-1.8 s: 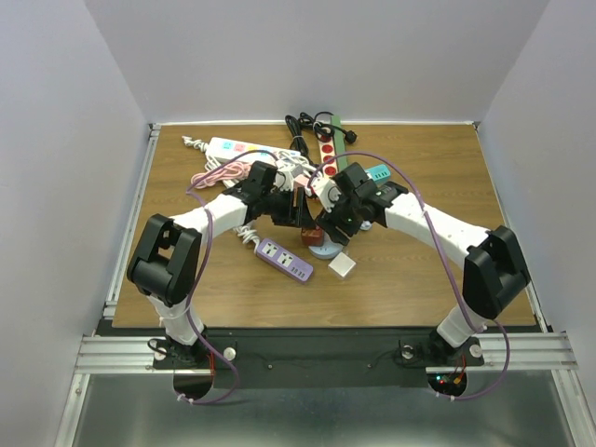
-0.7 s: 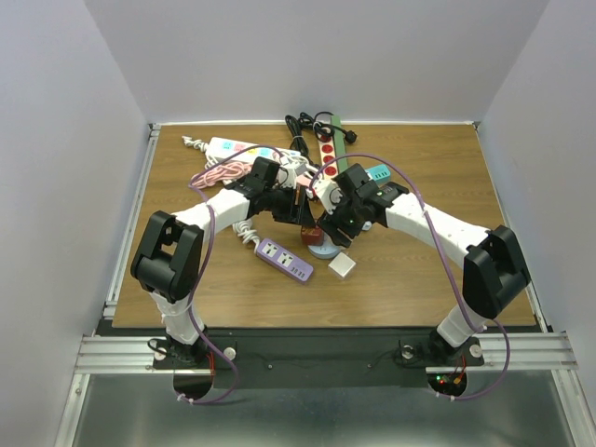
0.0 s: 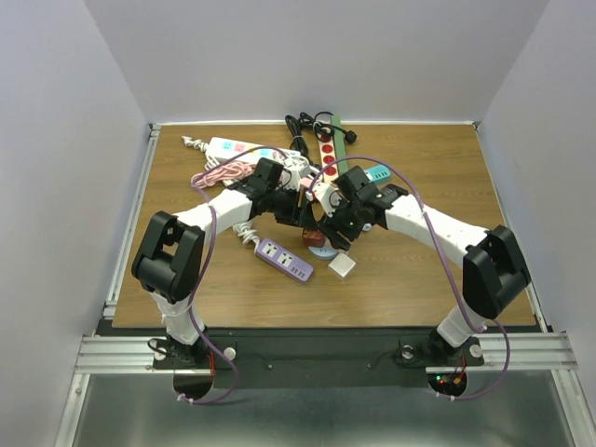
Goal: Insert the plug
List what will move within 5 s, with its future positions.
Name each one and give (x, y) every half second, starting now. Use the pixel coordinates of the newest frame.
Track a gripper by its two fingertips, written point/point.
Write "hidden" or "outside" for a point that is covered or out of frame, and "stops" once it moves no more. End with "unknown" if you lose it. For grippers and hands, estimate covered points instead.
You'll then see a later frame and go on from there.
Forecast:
dark red cube adapter: (313, 236) (313, 236) (314, 236) (314, 233) (315, 230) (315, 228) (315, 225) stops
robot's left gripper: (304, 225)/(317, 228) (305, 225)/(317, 228) (305, 225)/(318, 228) (307, 222)/(319, 224) (310, 215)/(322, 218) (313, 209)/(324, 213) stops
robot's right gripper: (333, 246)/(343, 228) (337, 243)/(348, 225) (337, 242)/(348, 225) (335, 245)/(345, 228) (335, 244)/(345, 227) (332, 236)/(344, 220) (334, 236)/(346, 220) (338, 236)/(350, 221) (336, 234)/(348, 220) (334, 231)/(346, 217) (331, 230)/(345, 216)

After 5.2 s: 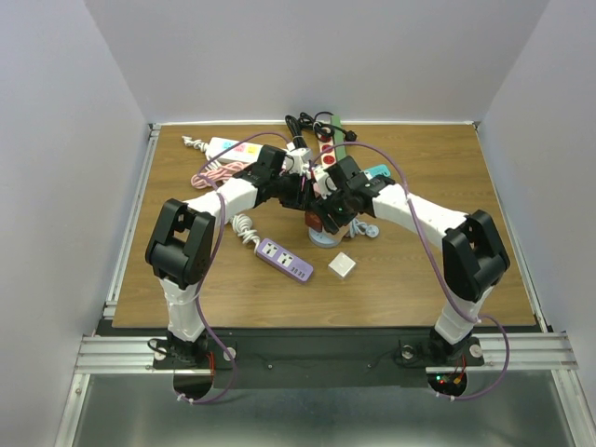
white square plug adapter: (342, 265) (342, 265) (342, 265) (342, 265) hidden hidden (343, 264) (340, 259) (327, 242) (316, 236) (313, 236)
round light blue socket: (324, 234) (324, 233) (324, 233) (324, 222) (325, 218) (325, 219) (326, 219) hidden (326, 219) (326, 219) hidden
dark red cube adapter: (316, 220) (317, 219) (318, 218) hidden hidden hidden (322, 199) stops
peach cube adapter: (339, 228) (338, 229) (337, 229) (335, 218) stops
robot's left gripper: (309, 208)/(320, 210) (311, 209)/(322, 211) (308, 207)/(322, 210) (273, 180)/(297, 181) (278, 209)/(303, 214) (318, 236)/(340, 250) (330, 256)/(351, 272) (336, 261)/(350, 272) (310, 232)/(326, 234) (311, 240)/(325, 240) (310, 238)/(324, 237)
robot's right gripper: (330, 229)/(344, 216) (331, 235)/(346, 223) (327, 235)/(343, 224) (325, 217)/(343, 208) (325, 214)/(343, 206) (350, 193)/(381, 187) (369, 208)/(402, 205) (371, 215)/(404, 211) (355, 221)/(382, 206) (325, 242)/(342, 221) (311, 241)/(328, 220)

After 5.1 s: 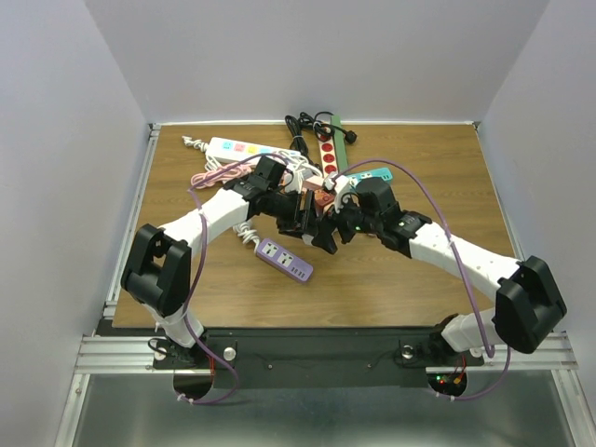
white square plug adapter: (313, 236) (314, 233) (313, 232) (316, 233) (316, 223) (311, 206) (308, 193) (307, 194) (309, 197) (315, 210) (327, 244)
robot's left gripper: (310, 238)/(324, 236) (311, 234)/(325, 232) (311, 232)/(325, 230) (302, 219)/(322, 217) (280, 203)/(299, 212) (282, 190)/(301, 208) (295, 184)/(313, 208) (310, 189)/(324, 210) (314, 190)/(322, 203) (320, 201)/(326, 214) (330, 235)/(331, 244)
robot's right gripper: (311, 242)/(327, 221) (309, 244)/(325, 225) (312, 240)/(324, 226) (313, 240)/(326, 229) (319, 222)/(334, 215) (309, 203)/(319, 202) (306, 199)/(313, 203) (307, 201)/(312, 206) (308, 201)/(313, 208) (314, 207)/(318, 213) (322, 203)/(329, 203)

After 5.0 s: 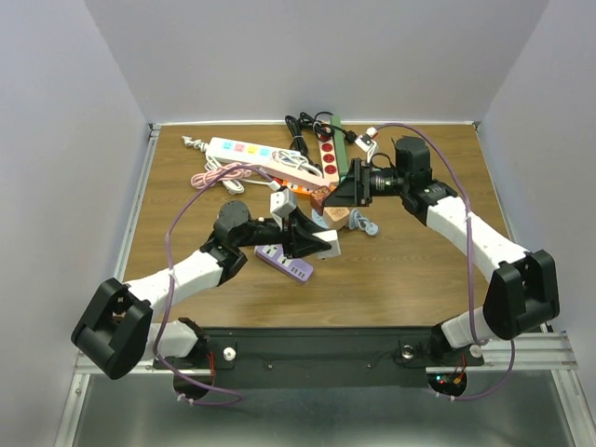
white square plug adapter: (327, 244) (325, 259) (325, 263) (326, 265) (324, 271) (323, 275) (321, 276) (318, 272) stops
robot's left gripper: (330, 235)/(331, 244) (330, 251)/(331, 258) (331, 254)/(331, 262) (332, 255)/(332, 262) (332, 262)/(331, 269) (332, 266)/(330, 271) (330, 269)/(328, 274) (326, 261)/(325, 266) stops
robot's right gripper: (322, 203)/(329, 203) (340, 229)/(348, 218) (330, 257)/(335, 243) (326, 265)/(328, 253) (326, 271)/(328, 261) (325, 275)/(328, 265) (323, 279)/(326, 269) (318, 272)/(322, 262) (314, 270)/(317, 261) stops

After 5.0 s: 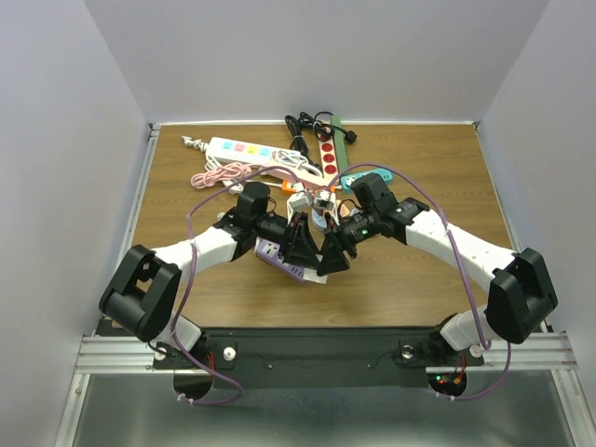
white square plug adapter: (316, 270) (316, 270) (316, 272) (317, 289) (327, 318) (327, 318) (327, 319) (331, 319) (336, 285) (332, 251) (332, 247)
purple power strip: (284, 260) (284, 260) (284, 260) (282, 258) (281, 257) (281, 257) (281, 257) (281, 257) (281, 257) (281, 257) (269, 269)
robot's left gripper: (324, 262)/(323, 268) (325, 261)/(323, 267) (326, 261)/(323, 268) (318, 261)/(318, 270) (318, 248)/(324, 259) (325, 275)/(346, 294) (321, 293)/(345, 311) (322, 302)/(343, 317) (334, 274)/(350, 281) (321, 239)/(345, 247) (289, 257)/(312, 268)
robot's right gripper: (316, 274)/(317, 260) (314, 272)/(315, 262) (316, 274)/(317, 264) (312, 275)/(314, 266) (319, 267)/(324, 258) (342, 226)/(371, 220) (350, 224)/(379, 222) (350, 226)/(379, 224) (350, 213)/(381, 212) (349, 216)/(379, 209) (314, 236)/(331, 218)

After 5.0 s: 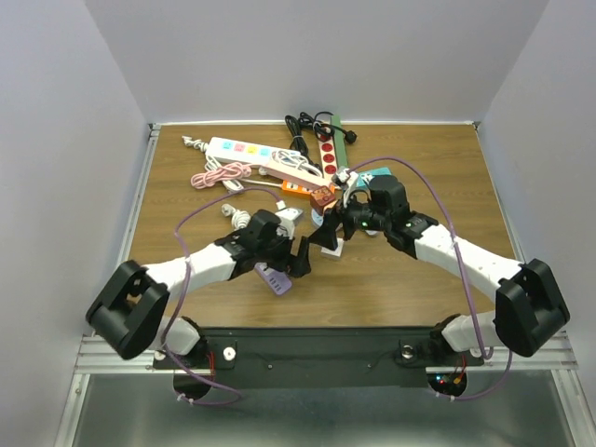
white square plug adapter: (332, 247) (332, 246) (332, 246) (332, 246) (331, 247) (328, 248) (325, 249) (319, 249) stops
robot's left gripper: (287, 258)/(310, 268) (271, 225)/(292, 230) (270, 220)/(289, 224) (271, 223)/(290, 227) (271, 222)/(290, 226) (272, 223)/(290, 227) (267, 201)/(286, 216) (272, 198)/(286, 226) (308, 229)/(307, 262) (314, 232)/(311, 263) (319, 240)/(317, 260)
robot's right gripper: (312, 236)/(328, 217) (334, 245)/(355, 227) (333, 254)/(351, 235) (330, 259)/(345, 240) (325, 261)/(339, 242) (324, 260)/(336, 243) (312, 245)/(323, 234) (312, 246)/(317, 246) (317, 252)/(319, 257) stops

